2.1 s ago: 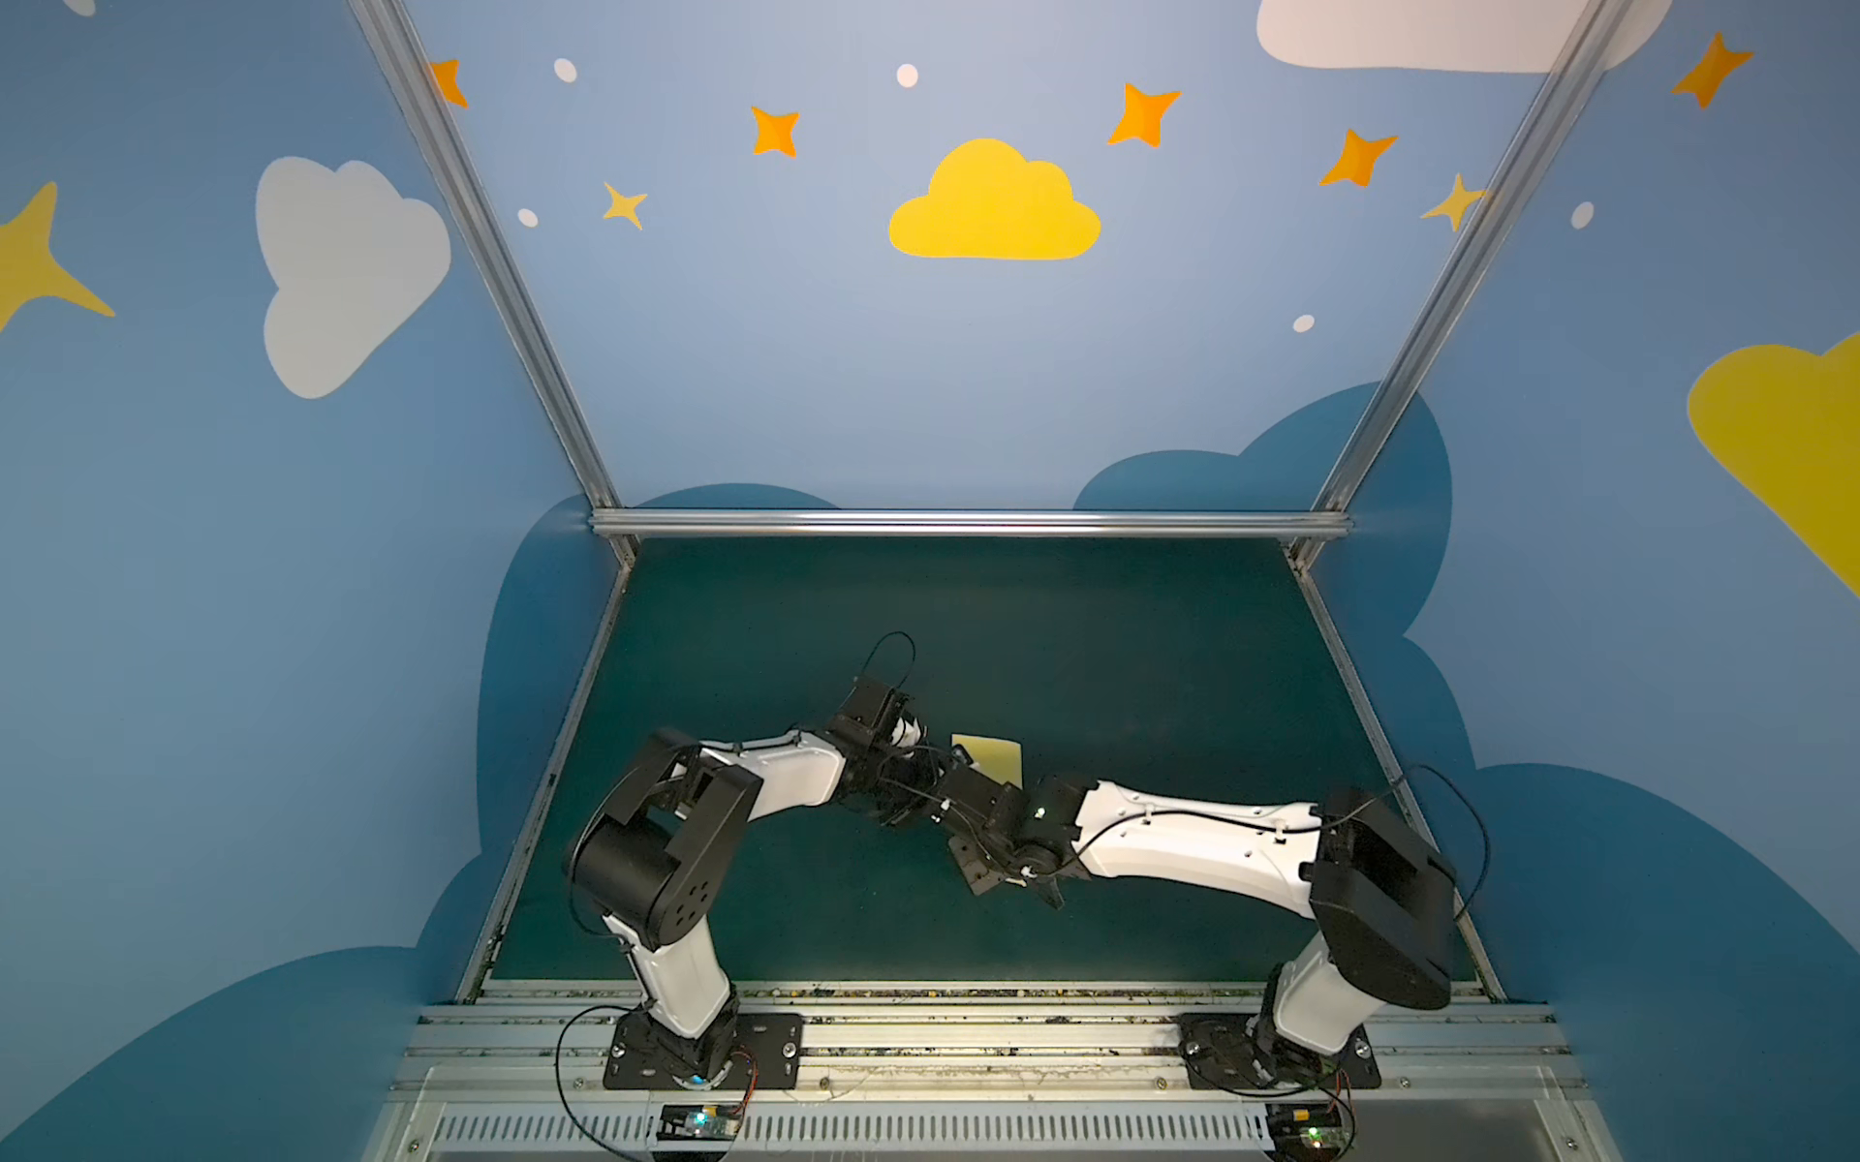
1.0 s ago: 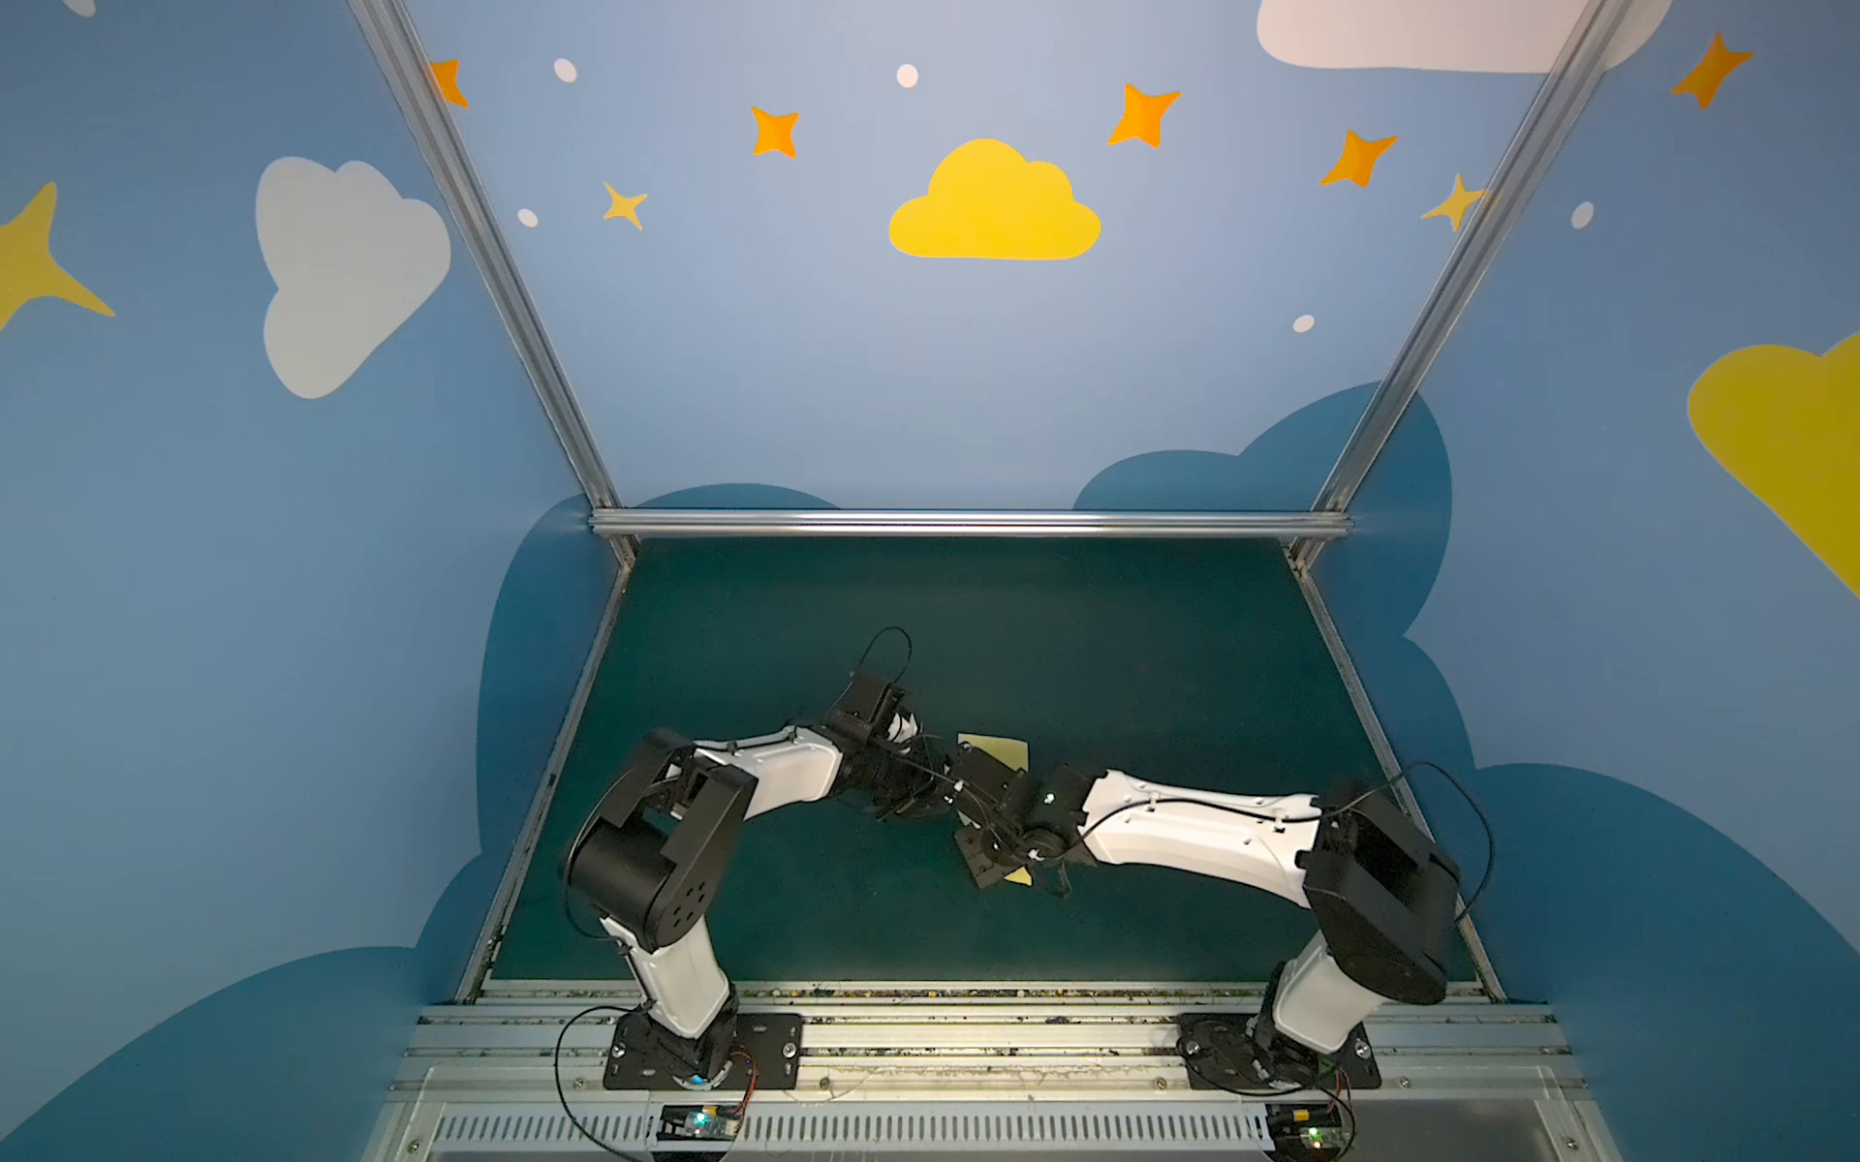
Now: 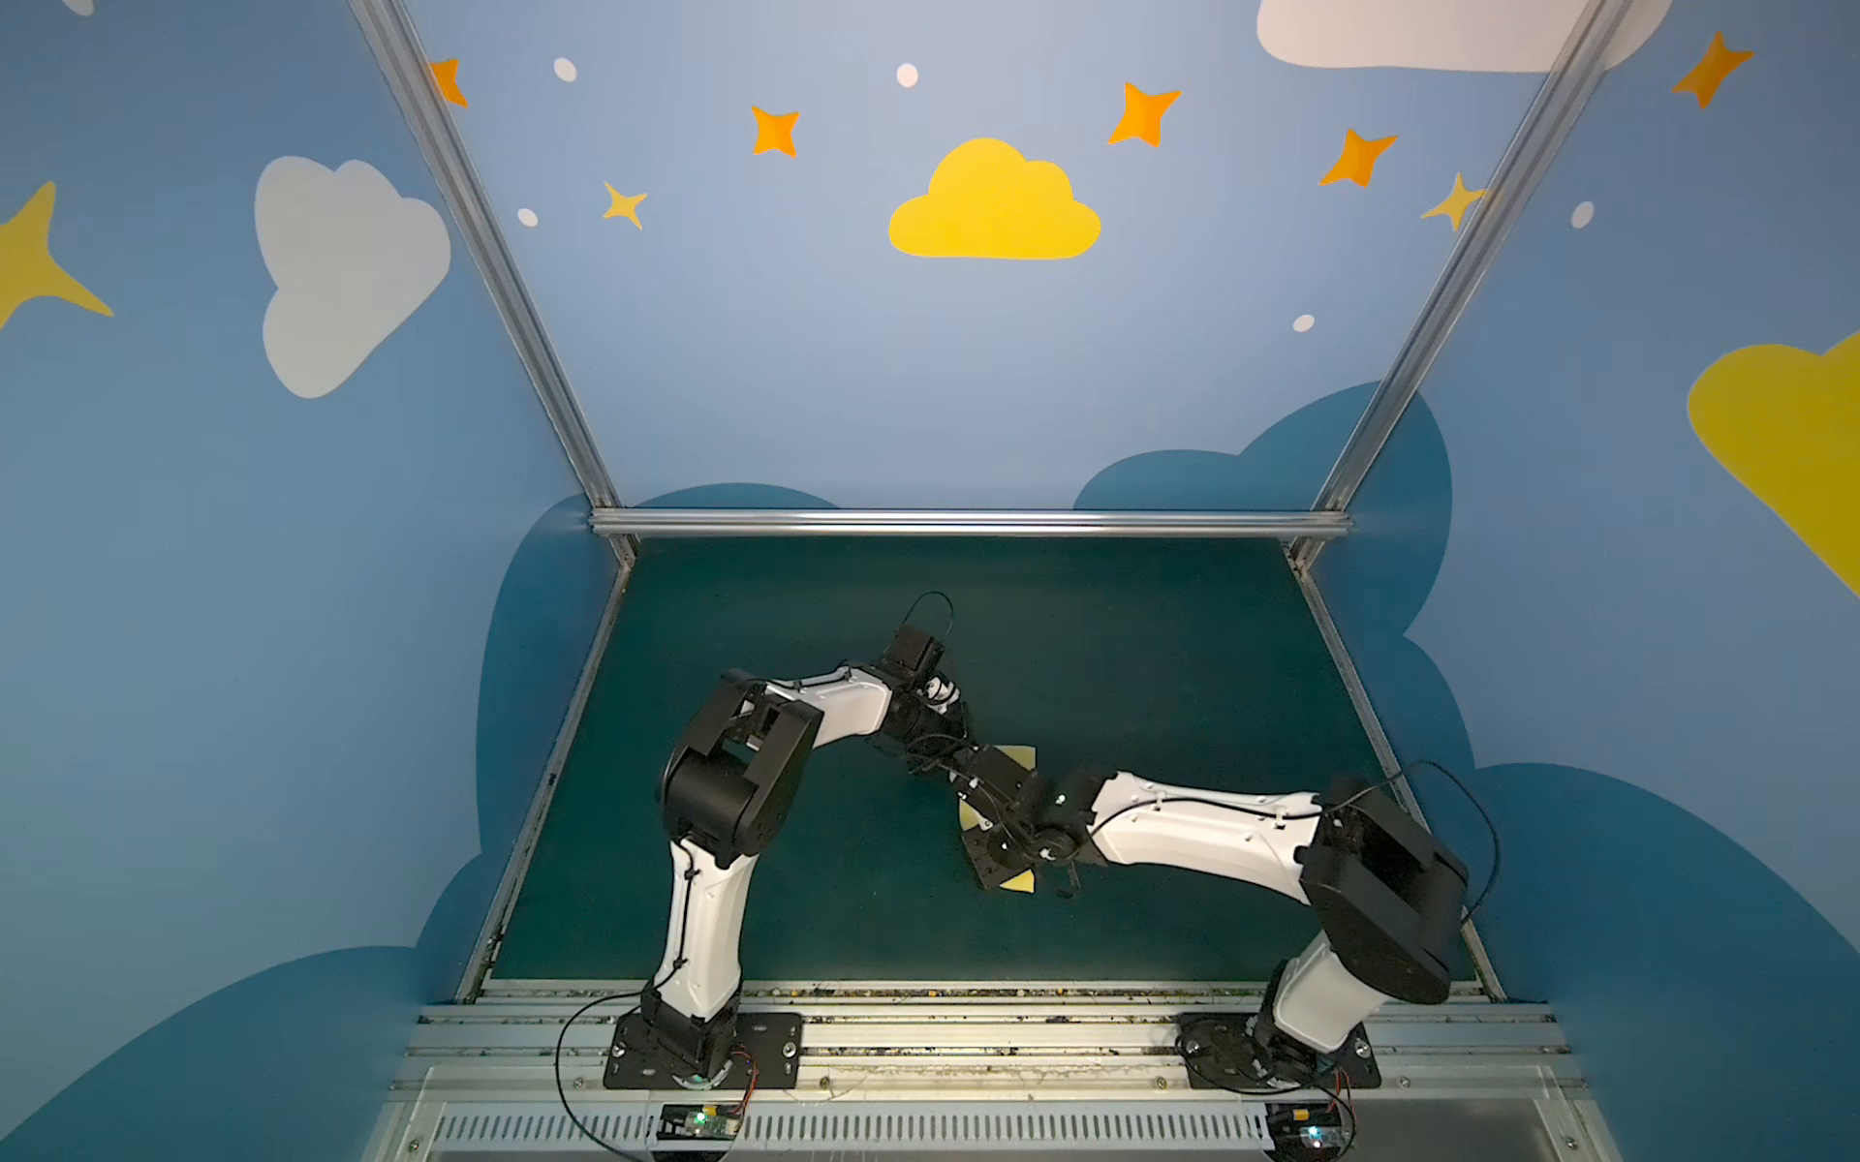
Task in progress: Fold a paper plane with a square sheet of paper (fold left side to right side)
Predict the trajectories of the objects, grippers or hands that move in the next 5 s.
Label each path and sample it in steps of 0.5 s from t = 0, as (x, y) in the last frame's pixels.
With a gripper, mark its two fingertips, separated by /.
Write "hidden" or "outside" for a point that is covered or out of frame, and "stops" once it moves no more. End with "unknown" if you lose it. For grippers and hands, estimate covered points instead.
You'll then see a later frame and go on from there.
robot's left gripper: (982, 764)/(988, 761) (982, 765)/(987, 763) (983, 765)/(986, 763) (983, 766)/(986, 764) (983, 766)/(986, 764) (983, 766)/(986, 765) (983, 766)/(986, 765) (984, 766)/(985, 765) (977, 758)/(981, 757) (987, 819)/(987, 819) (990, 824)/(990, 824)
robot's right gripper: (980, 854)/(980, 854) (999, 828)/(999, 828) (1011, 814)/(1011, 814) (1017, 829)/(1017, 829) stops

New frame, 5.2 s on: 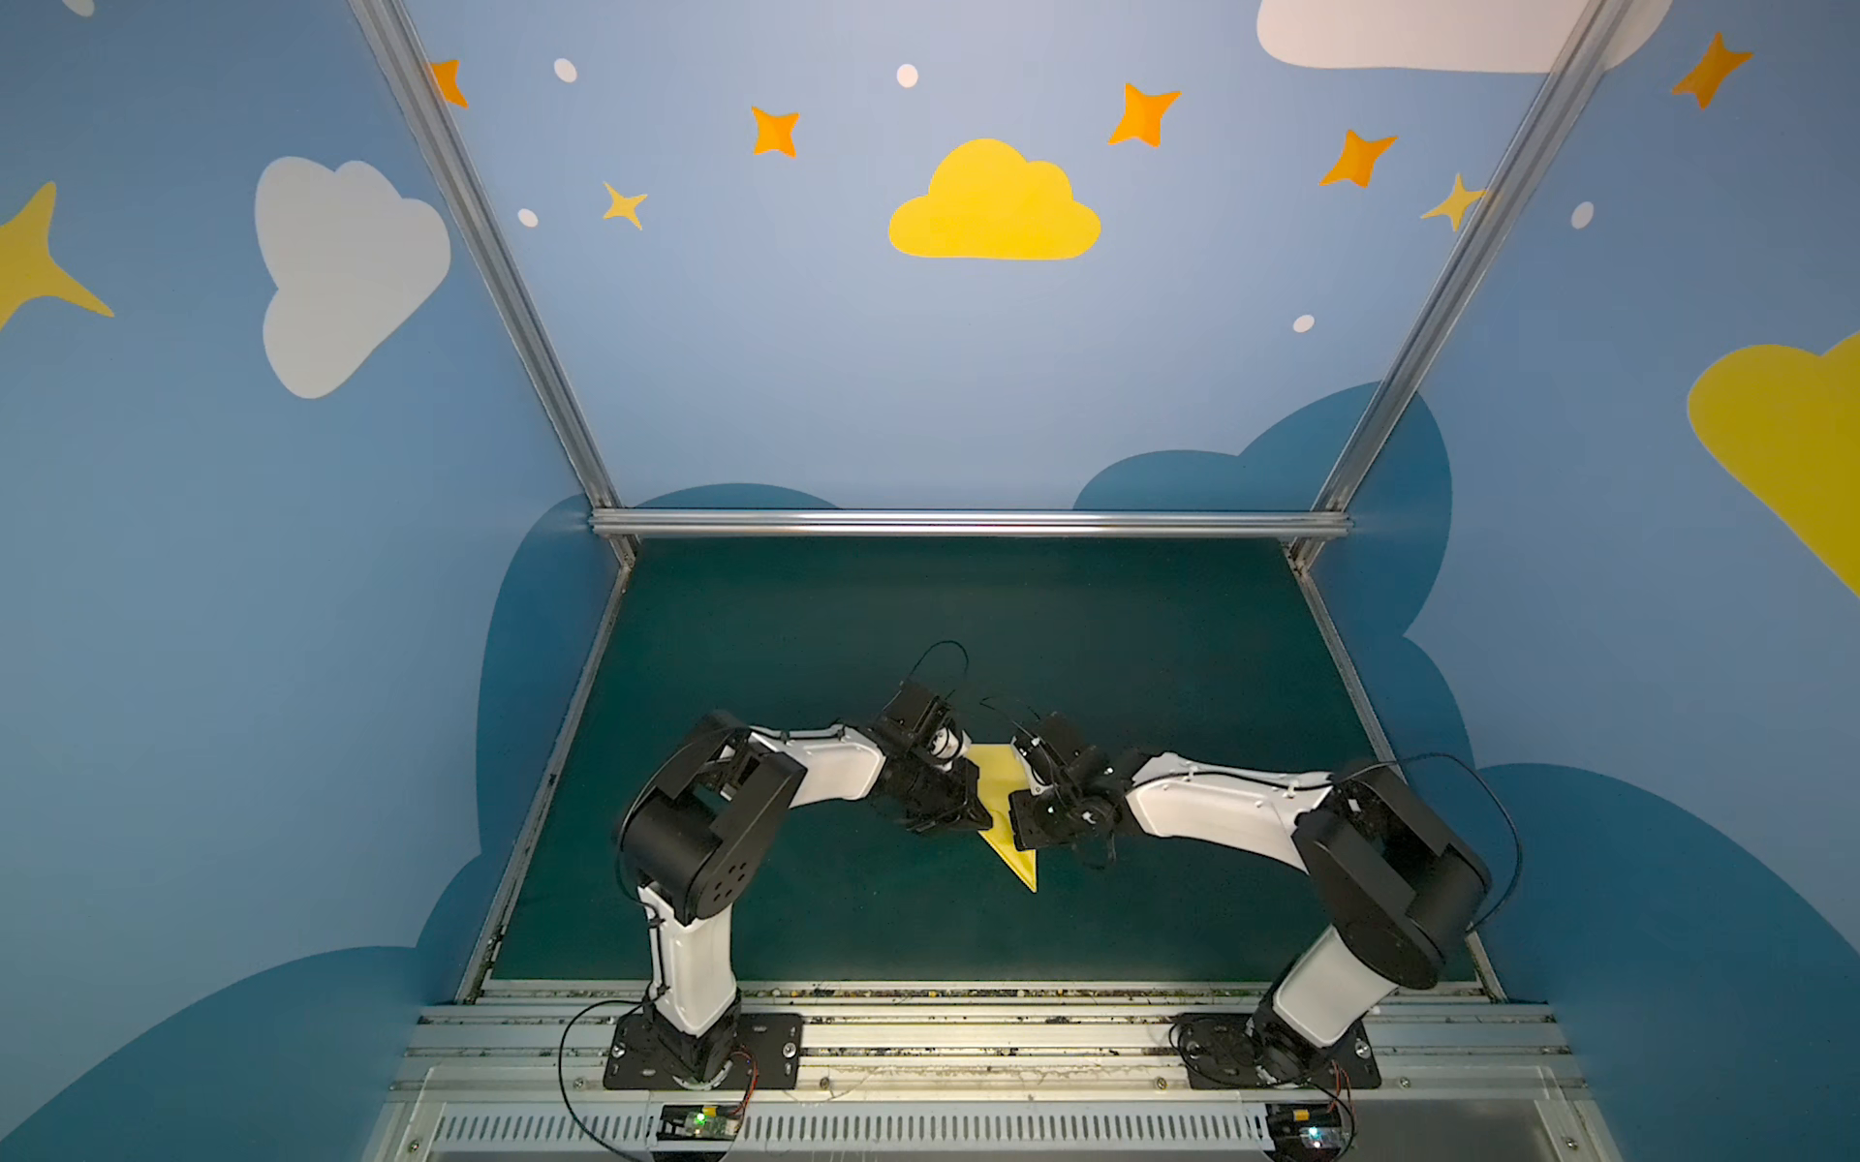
robot's right gripper: (1022, 826)/(1022, 826) (1021, 825)/(1022, 825) (1025, 812)/(1043, 811) (1008, 855)/(1008, 855) (998, 848)/(998, 848) (1002, 851)/(1002, 851) (1014, 861)/(1014, 861) (1022, 876)/(1022, 876) (1042, 895)/(1042, 895) (1055, 898)/(1055, 898) (1024, 873)/(1024, 873)

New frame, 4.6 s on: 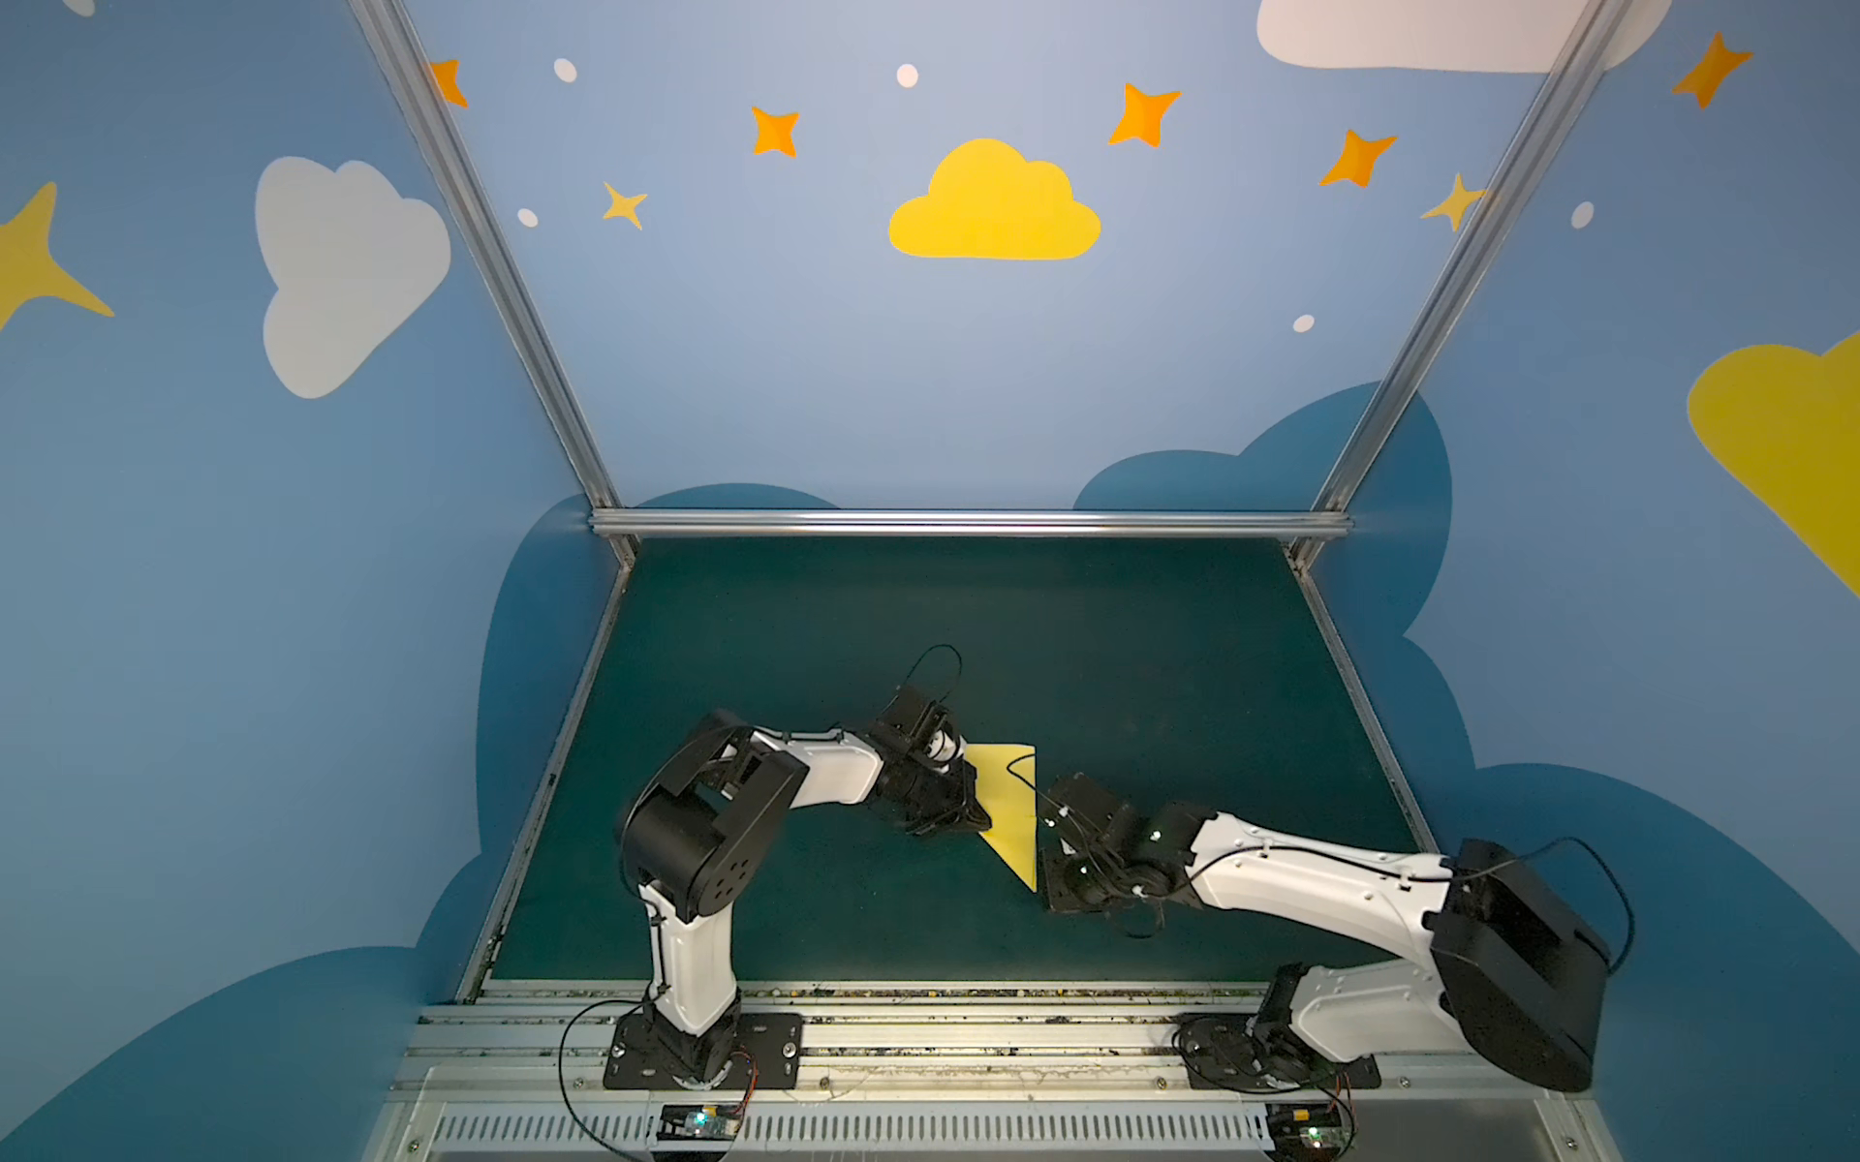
robot's left gripper: (988, 823)/(988, 823) (988, 823)/(988, 823) (988, 804)/(988, 804) (1010, 850)/(1010, 850) (1011, 856)/(1011, 856) (977, 825)/(977, 825) (939, 787)/(939, 787) (981, 819)/(982, 819) (995, 831)/(995, 831) stops

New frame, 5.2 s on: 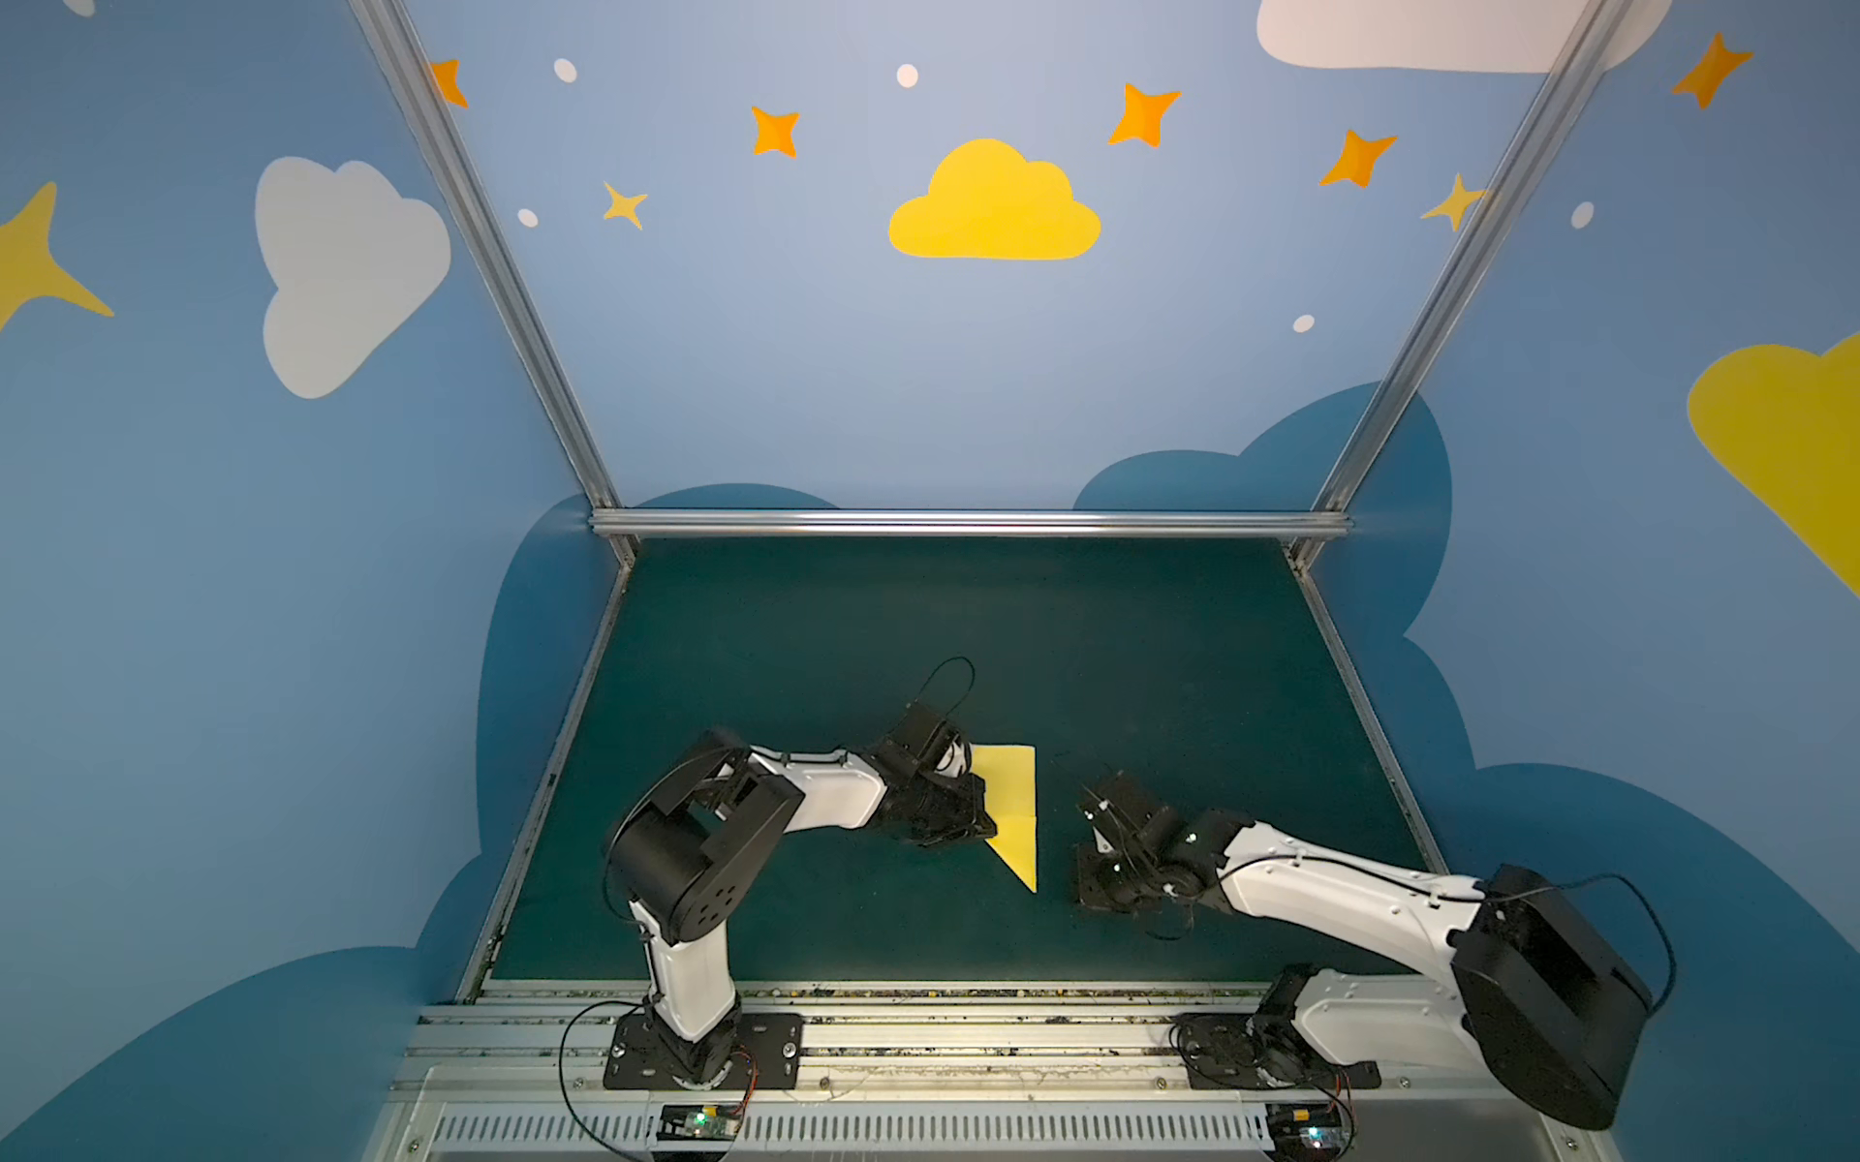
yellow paper sheet: (1003, 802) (1003, 802) (1003, 802) (1003, 802) (1003, 801) (1004, 800) (1005, 799) (1009, 801) (1006, 808) (983, 817) (965, 822)
robot's left gripper: (994, 830)/(994, 830) (973, 806)/(995, 802) (917, 794)/(961, 782) (927, 809)/(962, 798) (950, 813)/(976, 806) (961, 809)/(979, 803) (968, 803)/(981, 799) (975, 804)/(980, 803) (976, 809)/(976, 809) (952, 819)/(952, 819) (943, 823)/(943, 823)
robot's right gripper: (1075, 889)/(1075, 889) (1036, 826)/(1036, 826) (1024, 820)/(1024, 820) (1026, 821)/(1026, 821) (1027, 812)/(1027, 812) (1027, 811)/(1028, 811) (1028, 809)/(1028, 809) (1030, 808)/(1030, 808) (1018, 805)/(1035, 805) (978, 859)/(1006, 848) (958, 862)/(985, 850)

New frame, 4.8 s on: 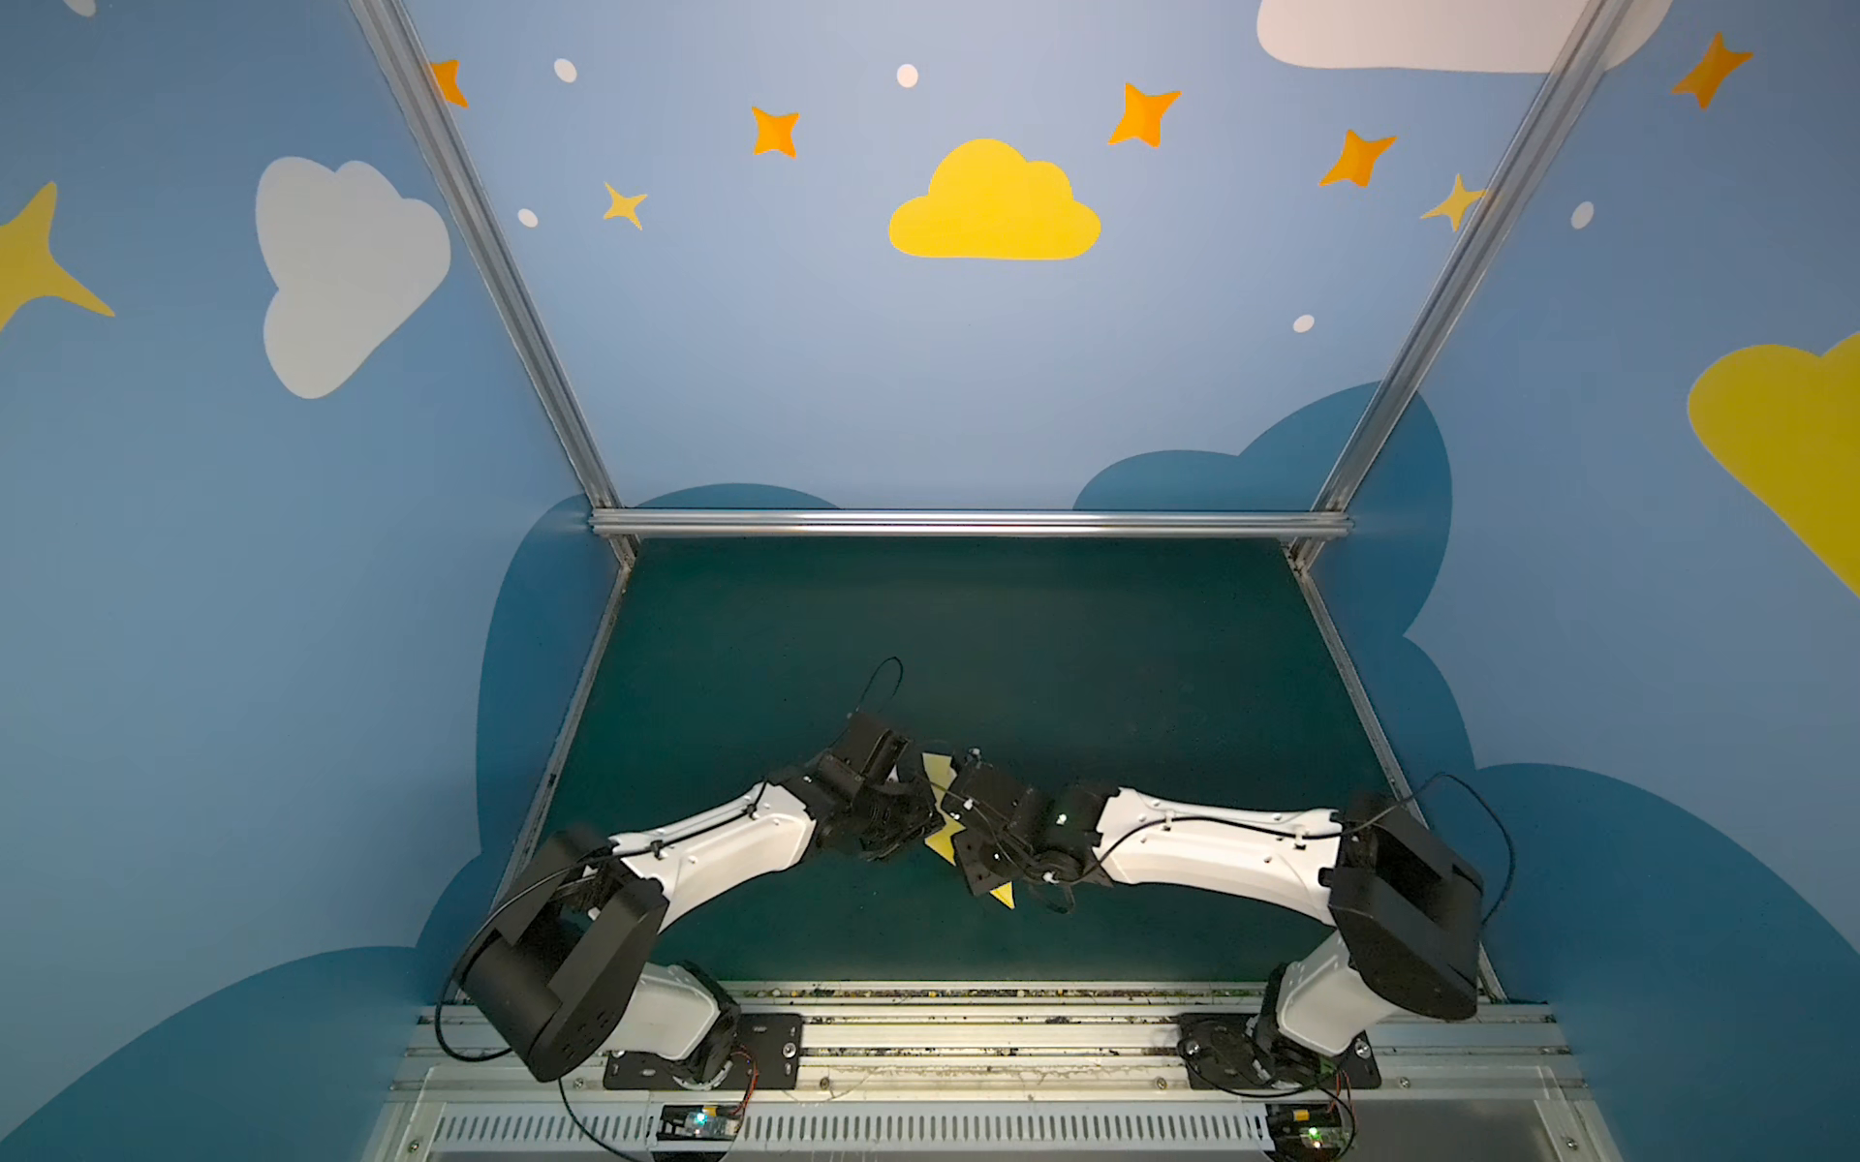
robot's left gripper: (944, 822)/(944, 822) (942, 823)/(942, 823) (941, 823)/(941, 823) (938, 818)/(938, 818) (939, 819)/(939, 819) (933, 803)/(946, 797) (910, 788)/(923, 782) (917, 808)/(919, 807) (950, 829)/(950, 829) stops

